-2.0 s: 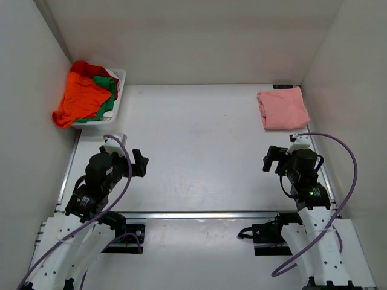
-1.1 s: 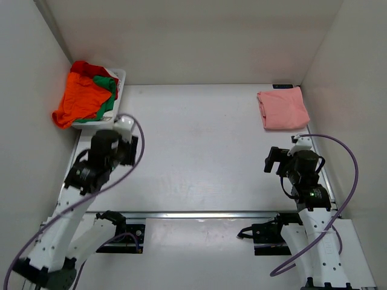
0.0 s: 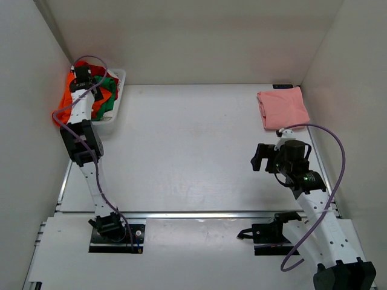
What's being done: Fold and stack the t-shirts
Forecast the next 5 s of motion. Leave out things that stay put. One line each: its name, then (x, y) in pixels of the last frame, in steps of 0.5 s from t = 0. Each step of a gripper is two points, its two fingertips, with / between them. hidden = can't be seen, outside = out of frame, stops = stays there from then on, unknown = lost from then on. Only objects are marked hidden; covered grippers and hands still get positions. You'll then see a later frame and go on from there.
orange t-shirt: (82, 98) (81, 98) (91, 84) (96, 71) (88, 65) (87, 78) (94, 86) (96, 98) (92, 95) (89, 79) (144, 88)
green t-shirt: (100, 100) (100, 100) (118, 101) (132, 104) (113, 87) (102, 97) (106, 98) (105, 104) stops
robot's left gripper: (82, 103)/(96, 98) (89, 104)/(89, 104) (100, 52)/(101, 52) (91, 56)/(92, 56) (49, 24)/(50, 23) (85, 58)/(86, 57) (82, 66)/(83, 66) (94, 90)/(104, 84) (92, 87)/(92, 87) (53, 26)/(53, 26) (123, 29)/(123, 29)

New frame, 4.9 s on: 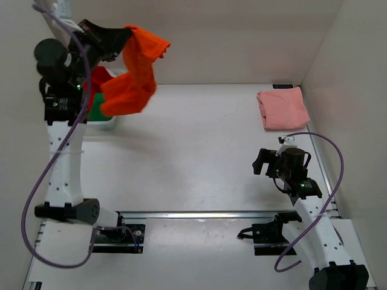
orange t-shirt: (136, 74) (193, 171) (202, 184) (202, 184) (202, 184) (202, 184) (202, 184) (202, 184) (202, 184) (203, 174) (202, 108)
robot's left gripper: (128, 29)/(128, 29) (160, 123)/(162, 120) (158, 137)/(170, 132) (175, 154)/(185, 153) (154, 141)/(164, 138) (156, 142)/(167, 139) (162, 129)/(174, 126) (175, 128)/(188, 125) (183, 136)/(194, 135) (184, 121)/(184, 121) (143, 68)/(143, 68)
robot's right gripper: (254, 164)/(274, 165) (256, 158)/(276, 159) (255, 161)/(274, 163) (251, 163)/(269, 165) (240, 171)/(255, 171) (231, 183)/(236, 182) (233, 196)/(236, 195) (236, 192)/(236, 192) (236, 191)/(236, 191) (241, 174)/(241, 174) (248, 140)/(248, 140)

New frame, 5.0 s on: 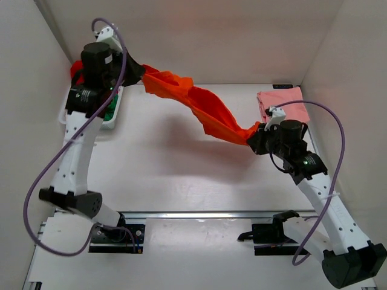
orange t-shirt: (202, 108) (200, 157) (198, 167) (195, 163) (197, 166) (201, 162) (212, 142) (201, 132) (197, 170) stops
robot's left gripper: (143, 68)/(143, 68) (155, 115)/(155, 115) (149, 125)/(149, 125) (147, 120)/(159, 117) (168, 147)/(179, 145) (176, 151)/(178, 151) (170, 111)/(170, 111) (157, 108)/(157, 108) (170, 146)/(170, 146) (167, 140)/(174, 139) (169, 144)/(172, 143)
robot's right gripper: (248, 140)/(248, 140) (250, 153)/(250, 153) (254, 166)/(254, 166) (259, 169)/(259, 169) (257, 170)/(257, 170) (256, 169)/(256, 169) (260, 150)/(260, 150) (261, 138)/(261, 138) (251, 160)/(251, 160) stops

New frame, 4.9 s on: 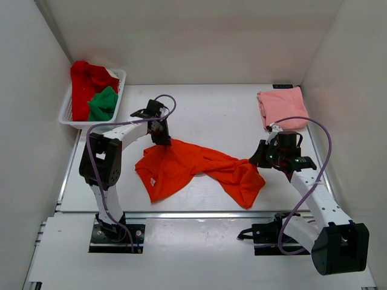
orange t-shirt: (197, 170) (198, 169) (199, 129) (195, 132) (182, 155) (176, 160) (176, 161) (176, 161) (178, 156) (180, 116) (181, 107)
robot's left gripper: (168, 144)/(172, 144) (172, 140)/(172, 140) (133, 71)/(133, 71) (121, 64)/(121, 64) (144, 87)/(144, 87) (147, 96)/(147, 96) (148, 97)/(148, 97) (149, 99)/(149, 99) (149, 99)/(149, 99) (112, 57)/(112, 57) (78, 23)/(78, 23)
robot's right gripper: (250, 160)/(250, 160) (250, 160)/(250, 160) (267, 118)/(267, 118) (267, 116)/(267, 116) (255, 143)/(267, 143) (227, 164)/(235, 163) (221, 161)/(227, 161) (219, 163)/(219, 163) (224, 149)/(224, 149) (270, 78)/(270, 78) (294, 56)/(294, 56)

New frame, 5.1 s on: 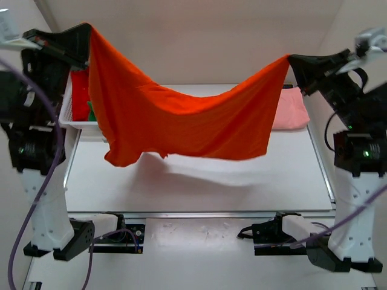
orange t-shirt: (181, 115) (187, 103) (190, 81) (188, 143) (191, 156) (190, 156) (189, 154) stops
robot's left gripper: (86, 22)/(86, 22) (119, 28)/(119, 28) (126, 57)/(126, 57) (150, 169)/(150, 169) (146, 166)/(146, 166) (139, 152)/(139, 152) (138, 143)/(138, 143) (138, 140)/(138, 140) (137, 135)/(137, 135) (135, 138)/(142, 134) (132, 140)/(143, 136)
robot's right gripper: (289, 55)/(289, 55) (260, 48)/(260, 48) (271, 76)/(271, 76) (250, 166)/(250, 166) (256, 180)/(256, 180) (254, 177)/(254, 177) (258, 175)/(258, 175) (259, 172)/(259, 172) (259, 167)/(259, 167) (256, 169)/(256, 169) (256, 158)/(261, 158)

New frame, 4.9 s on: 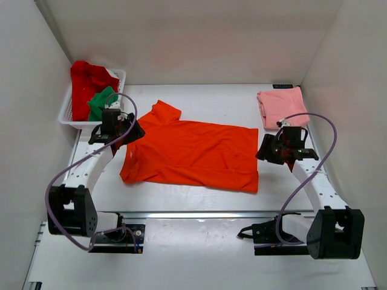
orange t-shirt: (189, 152) (189, 152) (194, 153) (199, 155) stops
robot's left gripper: (132, 137)/(144, 132) (136, 171)/(143, 169) (137, 174)/(139, 174) (141, 182)/(141, 182) (136, 135)/(146, 133) (141, 106)/(154, 101) (154, 108)/(167, 104) (162, 109)/(162, 109) (153, 112)/(166, 108) (151, 107)/(164, 104) (159, 114)/(159, 114)
robot's right gripper: (257, 156)/(265, 158) (245, 176)/(245, 176) (254, 181)/(254, 181) (267, 174)/(267, 174) (265, 148)/(269, 148) (253, 130)/(263, 131) (250, 125)/(261, 127) (250, 125)/(262, 127) (248, 122)/(261, 125) (248, 122)/(260, 125) (253, 121)/(253, 121)

